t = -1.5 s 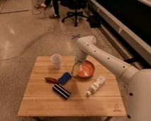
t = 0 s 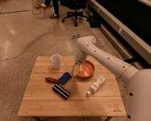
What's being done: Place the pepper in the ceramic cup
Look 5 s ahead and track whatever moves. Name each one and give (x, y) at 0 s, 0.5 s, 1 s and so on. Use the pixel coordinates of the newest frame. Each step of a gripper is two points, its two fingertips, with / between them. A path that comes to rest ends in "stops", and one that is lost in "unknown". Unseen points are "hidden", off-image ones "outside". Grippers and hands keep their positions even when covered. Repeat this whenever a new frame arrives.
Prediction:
dark red pepper: (52, 81) (52, 81) (52, 81) (52, 81) (52, 81) (52, 81) (52, 81) (52, 81) (52, 81) (53, 79) (54, 76)
robot's right gripper: (76, 63)/(74, 75) (76, 63)/(74, 75) (75, 63)/(73, 76) (66, 65)/(64, 77) (61, 68)/(58, 81) (57, 73)/(53, 86) (53, 74)/(49, 87) (54, 72)/(50, 84) (55, 74)/(52, 84) (54, 77)/(53, 81) (55, 76)/(55, 77)

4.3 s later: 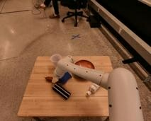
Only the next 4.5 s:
dark red pepper: (52, 80) (54, 78) (54, 73) (57, 66) (58, 63) (57, 59) (56, 56) (54, 53) (53, 54) (53, 56)
robot's right gripper: (54, 76)/(52, 83) (55, 78)/(55, 79) (56, 73)/(55, 74) (58, 66)/(58, 67) (59, 63)/(59, 64) (60, 60)/(59, 61) (56, 57)/(56, 57) (54, 53)/(53, 56) (57, 50)/(54, 59) (57, 50)/(53, 61)

